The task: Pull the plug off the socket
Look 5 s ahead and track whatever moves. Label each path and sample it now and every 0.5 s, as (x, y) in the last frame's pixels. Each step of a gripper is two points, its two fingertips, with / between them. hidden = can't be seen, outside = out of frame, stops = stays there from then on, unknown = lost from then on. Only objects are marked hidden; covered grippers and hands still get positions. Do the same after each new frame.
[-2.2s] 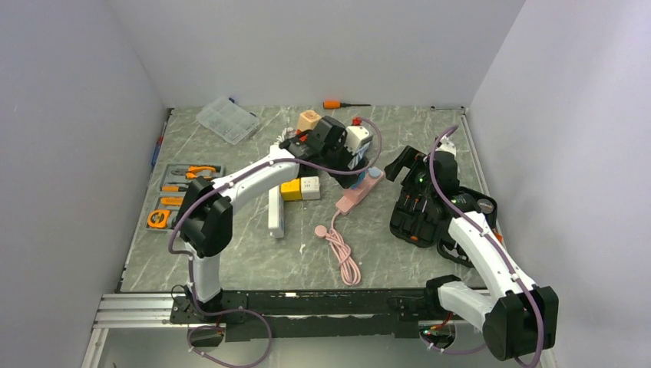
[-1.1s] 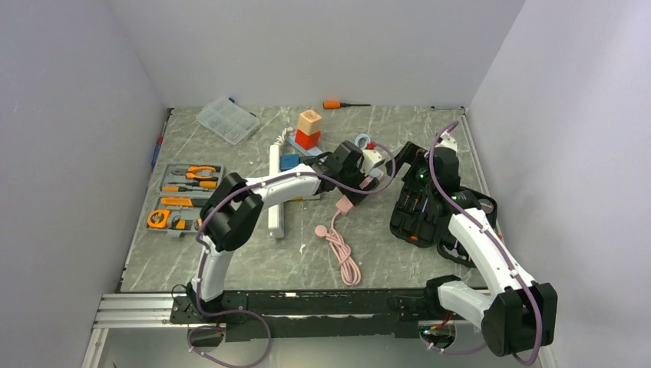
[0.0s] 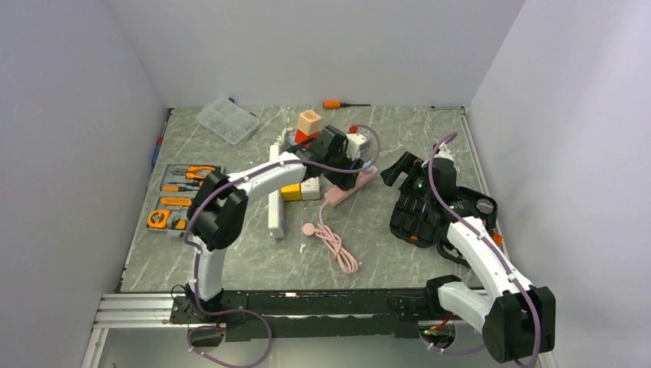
pink power strip: (352, 187) (349, 174) (349, 179) (350, 179) (353, 177) (358, 185) (363, 192) (367, 199) stops
pink cube socket: hidden hidden (346, 167) (347, 167) (343, 163) (335, 151) (327, 139) (321, 138) (326, 195) (324, 221) (326, 227)
robot's left gripper: (342, 174)/(354, 185) (338, 164)/(351, 171) (339, 166)/(353, 173) (340, 167)/(353, 172) (339, 168)/(352, 173) (335, 168)/(348, 172) (330, 166)/(342, 169) (313, 127)/(326, 134) (317, 187)/(328, 198) (319, 217)/(327, 230) (323, 220)/(330, 233)
robot's right gripper: (383, 172)/(405, 185) (370, 166)/(385, 181) (358, 165)/(370, 179) (354, 166)/(362, 176) (356, 162)/(359, 168) (356, 164)/(360, 169) (354, 163)/(358, 168) (373, 183)/(379, 188) (369, 184)/(387, 195) (376, 193)/(395, 204) (374, 194)/(395, 206)

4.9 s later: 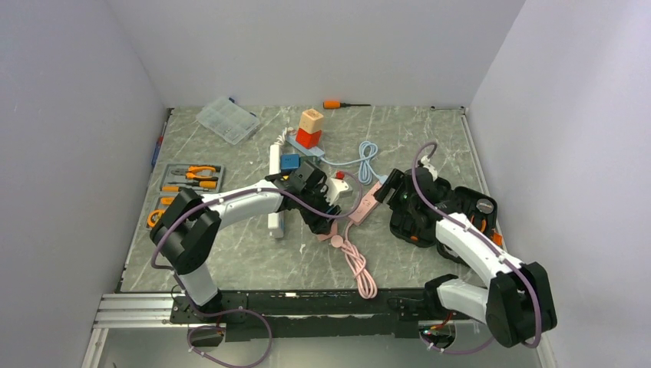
pink power strip: (368, 201) (368, 201) (367, 200) (363, 197) (359, 198) (359, 198) (359, 198) (359, 198) (359, 198) (359, 196) (360, 191)
pink cube socket: (327, 228) (325, 224) (324, 221) (322, 219) (321, 221) hidden hidden (308, 225) stops
robot's left gripper: (321, 219)/(329, 233) (320, 218)/(332, 239) (324, 180)/(336, 202) (312, 190)/(325, 211) (314, 209)/(332, 225) (315, 209)/(328, 228) (306, 215)/(312, 237) (318, 182)/(323, 211) (340, 190)/(353, 210) (344, 198)/(359, 215) (351, 201)/(359, 210)
robot's right gripper: (376, 193)/(396, 205) (365, 191)/(386, 205) (365, 187)/(381, 197) (370, 187)/(377, 190) (372, 183)/(375, 184) (376, 190)/(383, 194) (376, 203)/(387, 208) (365, 191)/(383, 201) (382, 169)/(398, 184) (391, 173)/(408, 189) (391, 181)/(407, 197)

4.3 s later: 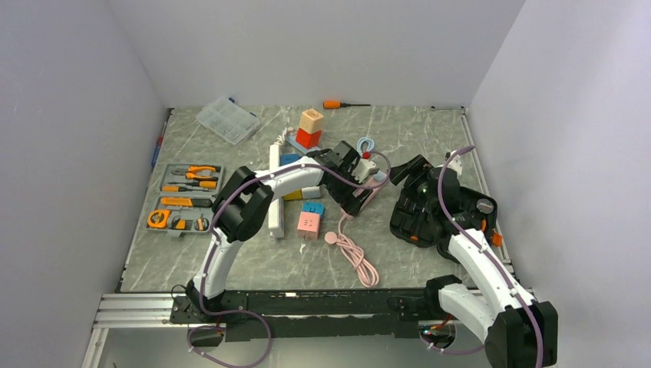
pink power strip: (359, 198) (359, 193) (360, 187) (360, 182) (359, 182) (357, 181) (362, 189) (365, 191) (359, 185) (357, 185) (353, 186)
light blue round plug with cable: (363, 159) (364, 158) (364, 157) (365, 157) (366, 155) (366, 153) (364, 157) (358, 161) (351, 153) (347, 154) (342, 155)
robot's left gripper: (342, 198)/(357, 215) (351, 201)/(360, 211) (348, 195)/(357, 200) (348, 189)/(357, 191) (349, 192)/(358, 195) (346, 190)/(354, 194) (342, 176)/(354, 188) (331, 133)/(332, 153) (350, 154)/(345, 177) (345, 157)/(342, 179) (343, 164)/(341, 176)
robot's right gripper: (390, 169)/(407, 184) (391, 180)/(408, 196) (383, 185)/(399, 202) (371, 180)/(384, 197) (361, 171)/(372, 187) (358, 172)/(361, 178) (362, 174)/(366, 179) (361, 182)/(367, 184) (351, 175)/(356, 174) (347, 177)/(352, 175) (341, 177)/(346, 175)

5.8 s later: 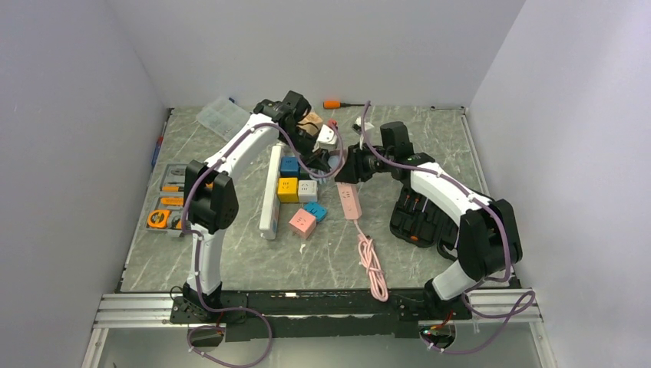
pink power strip: (347, 189) (353, 187) (359, 185) (365, 183) (371, 181) (372, 181) (371, 181) stops
light blue round plug with cable: (328, 168) (324, 163) (320, 158) (317, 154) (313, 149) (321, 157) (325, 157) (329, 157) (333, 157) (336, 157) (340, 158)
black tool case: (442, 218) (442, 218) (442, 218) (442, 218) (442, 218) (442, 216) (442, 208) (442, 200) (442, 192) (442, 184) (442, 176)
robot's left gripper: (332, 171)/(332, 173) (332, 181)/(331, 182) (337, 179)/(336, 181) (339, 156)/(339, 157) (320, 136)/(321, 137) (325, 141)/(332, 163) (318, 143)/(325, 164) (313, 148)/(321, 168) stops
robot's right gripper: (336, 177)/(341, 175) (352, 168)/(359, 166) (356, 174)/(372, 174) (375, 180)/(403, 188) (440, 186)/(462, 207) (447, 194)/(457, 203) (436, 167)/(444, 171) (410, 151)/(430, 155) (400, 183)/(401, 183) (426, 185)/(426, 185) (431, 180)/(435, 183)

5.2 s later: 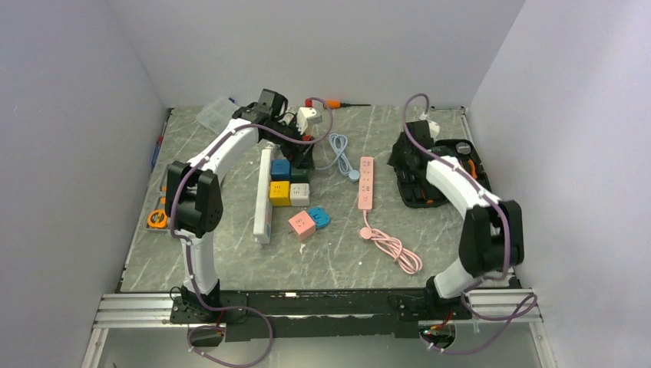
pink cube socket: (302, 225) (302, 225) (303, 227) (307, 231) hidden hidden (327, 231) (327, 236) hidden (325, 216) (321, 219)
blue plug adapter: (318, 218) (318, 218) hidden hidden hidden (311, 223) (309, 230) (310, 225) (309, 223) (311, 209) (303, 209)
robot's left gripper: (305, 151)/(314, 168) (278, 164)/(288, 179) (261, 161)/(273, 174) (252, 158)/(265, 169) (253, 157)/(266, 168) (255, 158)/(267, 169) (256, 161)/(268, 173) (256, 161)/(267, 175) (265, 169)/(274, 186) (268, 164)/(270, 199) (294, 198)/(284, 226)
robot's right gripper: (395, 162)/(411, 169) (318, 207)/(345, 199) (279, 221)/(296, 208) (283, 224)/(287, 221) (310, 246)/(316, 241) (311, 242)/(332, 219) (319, 236)/(336, 213) (317, 248)/(332, 225) (318, 243)/(330, 229) (320, 223)/(333, 210) (310, 229)/(319, 215)

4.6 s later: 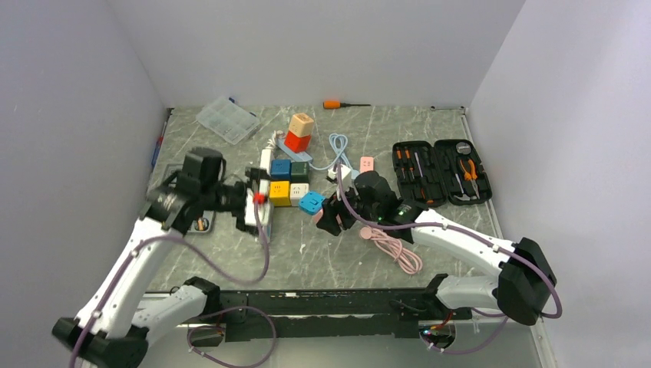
pink cube socket: (325, 216) (320, 220) (317, 223) (314, 223) (312, 221) (322, 226) (334, 243) (348, 237) (360, 226) (367, 226) (367, 226)
blue plug adapter: (311, 203) (300, 212) (299, 214) (298, 213) (297, 208) (301, 206) (292, 192) (293, 196) (298, 203) (305, 210) hidden
robot's left gripper: (277, 181)/(273, 217) (299, 197)/(289, 222) (304, 203)/(298, 216) (306, 210)/(300, 219) (305, 214)/(303, 217) (309, 211)/(307, 214) (302, 198)/(300, 201) (302, 203)/(300, 206) (306, 208)/(304, 212) (318, 222)/(315, 225) (339, 243)/(336, 246)
robot's right gripper: (317, 224)/(329, 211) (310, 233)/(318, 218) (306, 237)/(313, 223) (302, 234)/(308, 221) (303, 234)/(310, 221) (313, 238)/(320, 224) (326, 249)/(336, 237) (330, 236)/(346, 232) (355, 226)/(374, 225) (351, 207)/(381, 207) (353, 185)/(384, 188)

